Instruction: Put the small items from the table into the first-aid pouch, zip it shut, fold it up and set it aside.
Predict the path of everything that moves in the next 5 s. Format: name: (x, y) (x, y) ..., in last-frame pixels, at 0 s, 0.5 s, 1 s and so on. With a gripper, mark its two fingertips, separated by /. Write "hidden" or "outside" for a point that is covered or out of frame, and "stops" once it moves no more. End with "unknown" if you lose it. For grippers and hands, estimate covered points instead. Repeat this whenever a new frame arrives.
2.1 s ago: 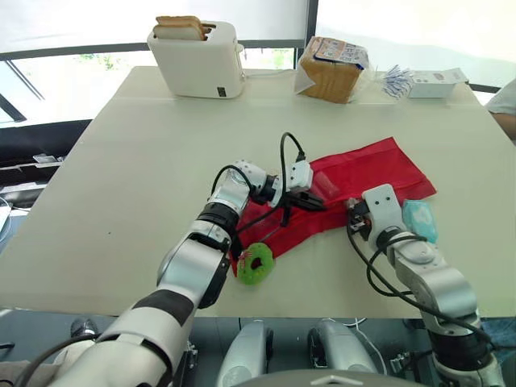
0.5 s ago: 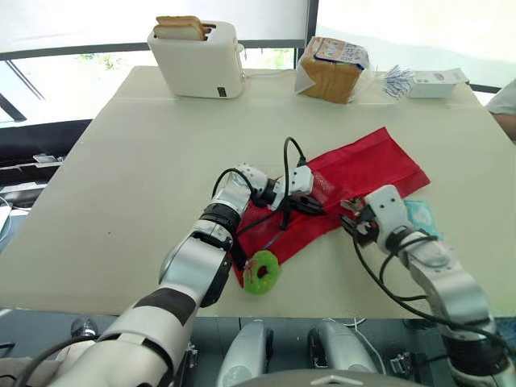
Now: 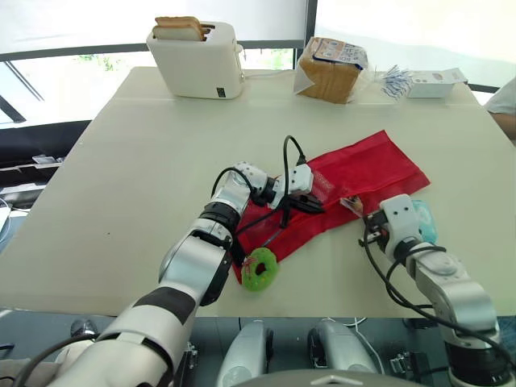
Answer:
red first-aid pouch: (326, 200) (321, 194) (322, 195) (322, 193) (321, 193) (314, 189) (306, 186) (303, 184) (305, 187) (297, 190) (285, 192)
small clear plastic packet: (352, 206) (346, 199) (346, 201) (343, 200) (338, 200) (328, 200) (318, 193) (321, 196) (323, 202) (313, 206) (298, 205)
teal tissue pack: (419, 222) (419, 222) (419, 222) (419, 222) (419, 222) (419, 222) (419, 222) (420, 222) (422, 224) (419, 230) (415, 237)
green donut zipper charm: (259, 269) (274, 279) (270, 279) (267, 281) (270, 283) (247, 269) (221, 234) hidden hidden hidden (185, 231)
left gripper: (322, 206)/(325, 211) (322, 206)/(326, 212) (321, 208)/(325, 214) (319, 210)/(322, 216) (318, 210)/(320, 217) (304, 202)/(306, 209) (306, 175)/(306, 184) (334, 174)/(339, 188) (339, 184)/(339, 195) (335, 188)/(333, 199) (320, 187)/(320, 199)
right gripper: (359, 214)/(363, 210) (351, 204)/(356, 201) (351, 205)/(356, 201) (346, 202)/(352, 198) (347, 204)/(356, 198) (365, 225)/(386, 207) (378, 238)/(408, 208) (403, 245)/(438, 217) (411, 246)/(447, 215) (395, 247)/(429, 215) (354, 239)/(380, 214)

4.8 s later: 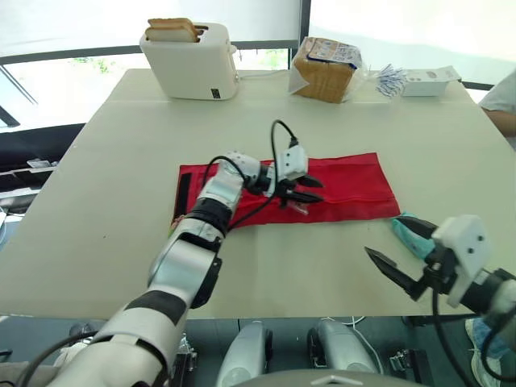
red first-aid pouch: (284, 192) (287, 192) (291, 191) (294, 191) (299, 191) (310, 193) (279, 189) (258, 186) (260, 186) stops
small clear plastic packet: (296, 206) (301, 203) (306, 200) (309, 198) (313, 198) (322, 199) (284, 197) (266, 193) hidden hidden hidden
teal tissue pack: (414, 236) (417, 237) (420, 238) (422, 239) (423, 240) (422, 241) (417, 243) (419, 244) (421, 246) stops
green donut zipper charm: (185, 231) hidden hidden hidden hidden (217, 232) (184, 225) hidden hidden (163, 216) (162, 213)
left gripper: (324, 185)/(324, 199) (313, 189)/(314, 199) (302, 193)/(304, 198) (302, 194)/(304, 199) (308, 194)/(310, 199) (318, 192)/(320, 196) (277, 184)/(279, 191) (267, 176)/(268, 188) (299, 186)/(301, 194) (331, 197)/(335, 201) (335, 190)/(338, 196)
right gripper: (364, 248)/(395, 218) (338, 227)/(357, 209) (311, 206)/(320, 201) (319, 216)/(334, 203) (349, 235)/(376, 211) (444, 268)/(483, 232) (433, 264)/(471, 225) (429, 265)/(465, 224) (435, 266)/(472, 225) (440, 267)/(478, 225) (460, 251)/(489, 203)

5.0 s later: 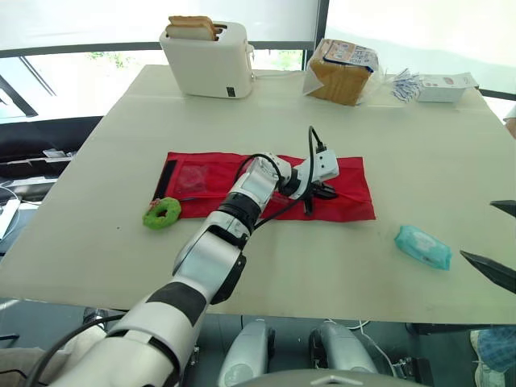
red first-aid pouch: (264, 186) (268, 194) (272, 193) (275, 192) (277, 192) (278, 192) (279, 193) (280, 196) stops
teal tissue pack: (422, 247) (422, 247) (422, 247) (421, 248) (419, 250) (419, 252) (419, 253) (373, 230) (358, 224) (357, 214) (356, 209)
green donut zipper charm: (162, 213) (163, 210) (167, 213) (170, 216) (171, 217) (172, 217) (173, 217) (176, 220) (175, 224) stops
left gripper: (335, 190)/(338, 196) (339, 203)/(343, 209) (343, 199)/(348, 204) (347, 196)/(351, 201) (348, 194)/(353, 200) (348, 194)/(353, 200) (349, 194)/(354, 200) (351, 200)/(356, 206) (354, 194)/(359, 199) (353, 198)/(358, 203) (353, 199)/(358, 205)
right gripper: (460, 251)/(489, 203) (471, 267)/(510, 235) (430, 271)/(456, 245) (425, 261)/(445, 244) (424, 260)/(439, 248) (423, 261)/(437, 251) (422, 261)/(435, 255) (376, 240)/(388, 234) (360, 233)/(371, 226) (357, 221)/(368, 213) (355, 220)/(366, 211)

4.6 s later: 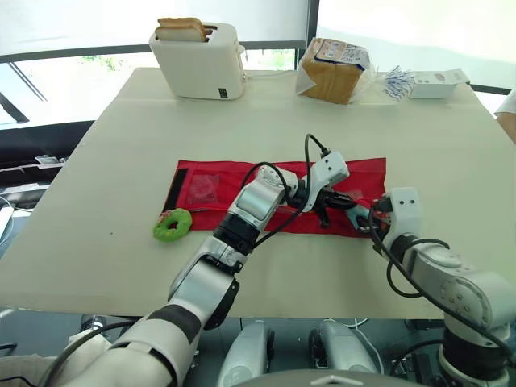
red first-aid pouch: (277, 197) (278, 199) (279, 202) (277, 203) (278, 205) (283, 206) (294, 206) (381, 213) (401, 219) stops
small clear plastic packet: (286, 207) (287, 209) (288, 212) (289, 213) (290, 216) (292, 216) (301, 217) (391, 226) (416, 231) (418, 233) hidden
teal tissue pack: (358, 212) (356, 208) (354, 204) (353, 195) (353, 195) (355, 196) (364, 196) (455, 201) (477, 214) stops
green donut zipper charm: (173, 225) (174, 228) (175, 231) (174, 235) (173, 237) hidden hidden (294, 246) (298, 244) (300, 244) (309, 246)
left gripper: (352, 199)/(357, 205) (353, 199)/(358, 205) (355, 199)/(359, 205) (355, 202)/(360, 208) (346, 189)/(352, 211) (298, 200)/(303, 230) (247, 215)/(249, 249) (268, 203)/(271, 236) (269, 194)/(283, 210) (295, 205)/(298, 211) (304, 207)/(307, 212)
right gripper: (356, 219)/(368, 210) (355, 220)/(366, 211) (353, 222)/(365, 213) (354, 221)/(368, 214) (381, 227)/(407, 224) (386, 223)/(408, 221) (385, 217)/(397, 215) outside outside (420, 257)/(443, 206) (364, 247)/(385, 208)

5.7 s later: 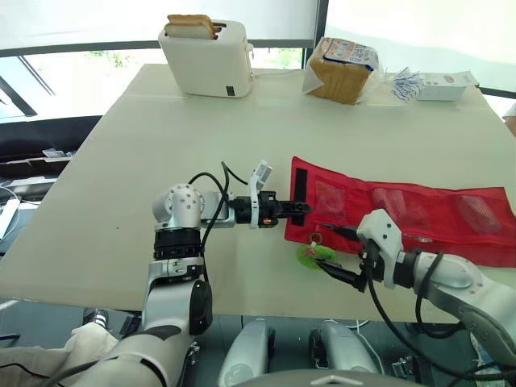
red first-aid pouch: (404, 216) (404, 214) (376, 214) (363, 209) (342, 202) (343, 204) (338, 203) (335, 202) (334, 201) (328, 200) (316, 195)
teal tissue pack: (478, 214) (478, 214) (451, 213) (437, 206) (416, 195) (417, 198) (412, 197) (409, 196) (408, 195) (405, 194) hidden
green donut zipper charm: (316, 256) (319, 254) (452, 259) (511, 249) (497, 231) (489, 240) (465, 249) (460, 250) (456, 250) (439, 247) (383, 236)
left gripper: (310, 206)/(312, 210) (309, 204)/(311, 207) (276, 207)/(278, 211) (258, 207)/(261, 210) (244, 208)/(247, 211) (196, 169)/(220, 168) (303, 188)/(306, 224) (309, 188)/(309, 225) (307, 190)/(307, 227) (303, 184)/(304, 220) (280, 183)/(287, 213)
right gripper: (314, 260)/(324, 225) (325, 252)/(334, 243) (457, 260)/(463, 251) outside (510, 232)/(511, 227) (496, 243)/(510, 244) (440, 252)/(474, 257) (450, 224)/(478, 225) (429, 224)/(438, 221) (426, 224)/(431, 221) (369, 214)/(373, 211)

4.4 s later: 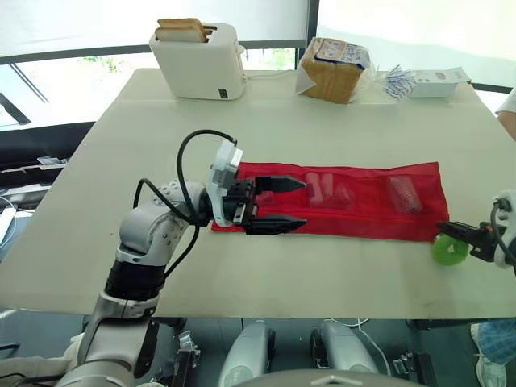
red first-aid pouch: (331, 201) (318, 196) (306, 191) (305, 190) (314, 188) (320, 186) (320, 185) (321, 184) (321, 183) (318, 181) (279, 178)
green donut zipper charm: (450, 249) (394, 238) (338, 226) (322, 220) (326, 219) (331, 219) (331, 218) (332, 218) (334, 219) (333, 220) (304, 225)
left gripper: (307, 185)/(307, 221) (284, 183)/(290, 214) (262, 182)/(273, 207) (238, 223)/(249, 234) (242, 234)/(250, 237) (255, 221)/(262, 225) (263, 213)/(269, 216) (271, 204)/(277, 207) (278, 208)/(282, 212) (275, 214)/(278, 217) (237, 197)/(241, 200)
right gripper: (437, 226)/(443, 223) (380, 216)/(385, 213) (323, 206)/(327, 203) (329, 211)/(344, 184) (351, 221)/(372, 175) (362, 225)/(383, 175) (364, 223)/(387, 174) (366, 222)/(390, 173) (368, 223)/(392, 172) (368, 226)/(389, 171) (338, 204)/(354, 168)

